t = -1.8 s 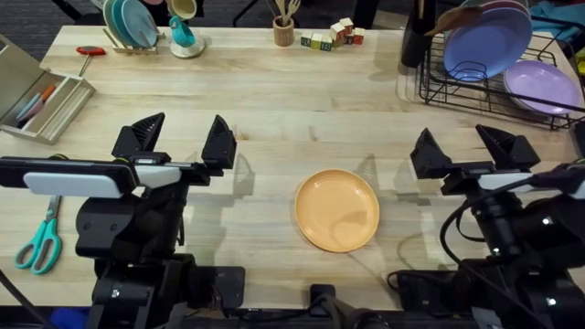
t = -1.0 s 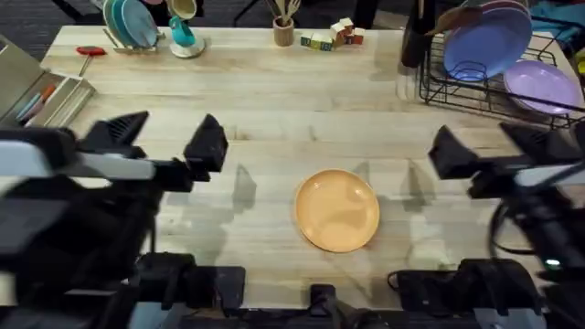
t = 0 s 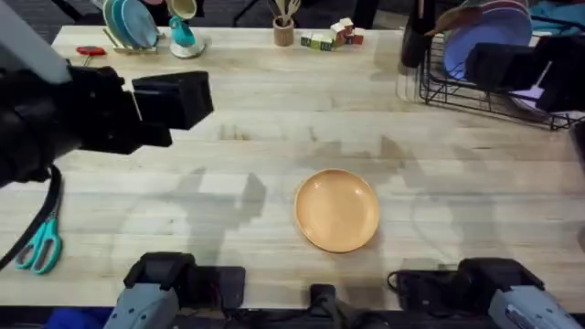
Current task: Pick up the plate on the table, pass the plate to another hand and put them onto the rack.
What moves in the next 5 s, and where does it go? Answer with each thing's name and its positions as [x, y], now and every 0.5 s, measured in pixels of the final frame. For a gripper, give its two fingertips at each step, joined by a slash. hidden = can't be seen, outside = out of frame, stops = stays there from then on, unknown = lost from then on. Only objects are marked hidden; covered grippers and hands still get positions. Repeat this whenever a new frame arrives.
orange plate: [336, 210] [336, 210] [336, 210] [336, 210] [336, 210] [336, 210] [336, 210] [335, 210] [335, 210] [328, 200] [339, 198]
robot's left gripper: [122, 76]/[193, 80] [141, 116]/[205, 119] [155, 129]/[216, 133] [193, 150]/[241, 152] [208, 150]/[253, 151] [254, 150]/[298, 157] [276, 166]/[318, 174] [276, 176]/[316, 186] [275, 180]/[313, 187] [292, 183]/[295, 183] [304, 180]/[304, 180]
robot's right gripper: [477, 48]/[542, 46] [477, 49]/[541, 47] [475, 51]/[539, 50] [473, 56]/[537, 55] [473, 56]/[537, 55] [473, 56]/[537, 55] [473, 56]/[537, 55] [473, 56]/[537, 55] [473, 56]/[537, 55] [466, 59]/[527, 58] [460, 62]/[519, 61]

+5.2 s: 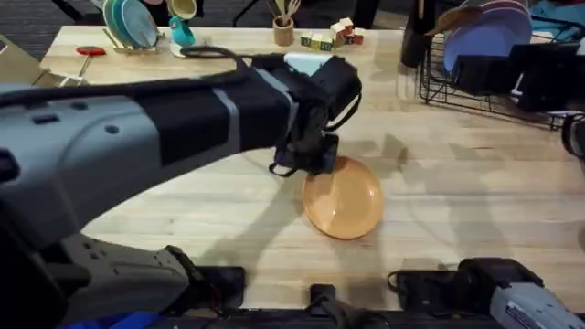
orange plate: [343, 197] [346, 176] [351, 143] [366, 115] [371, 109] [371, 111] [368, 110] [365, 107] [377, 98] [433, 41] [504, 3]
robot's left gripper: [313, 169]/[313, 169] [318, 147]/[318, 147] [321, 117]/[321, 117] [331, 90]/[331, 90] [333, 85]/[333, 85] [334, 85]/[334, 85] [333, 85]/[333, 85] [322, 88]/[341, 79] [306, 89]/[345, 69] [274, 69]/[311, 46] [242, 63]/[281, 41]
robot's right gripper: [460, 62]/[519, 61] [460, 62]/[519, 61] [461, 59]/[517, 64] [442, 72]/[490, 84] [402, 91]/[438, 104] [391, 101]/[423, 111] [404, 101]/[405, 101] [401, 100]/[401, 100] [407, 94]/[407, 94] [481, 23]/[481, 23] outside

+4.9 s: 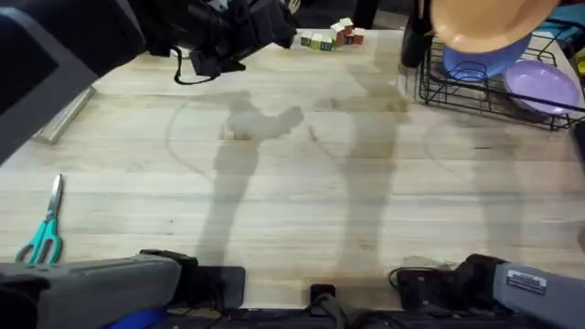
orange plate: [496, 3] [535, 3] [568, 5] [575, 11] [553, 19] [532, 27] [514, 34] [500, 42] [491, 50] stops
robot's left gripper: [244, 64]/[283, 41] [239, 63]/[278, 41] [239, 63]/[278, 41] [237, 62]/[277, 41] [234, 61]/[274, 41] [232, 61]/[272, 40] [231, 61]/[271, 40] [230, 61]/[270, 40] [230, 61]/[270, 40] stops
robot's right gripper: outside outside outside outside outside outside outside [512, 8]/[512, 8] [499, 22]/[499, 22] [487, 48]/outside [492, 45]/outside

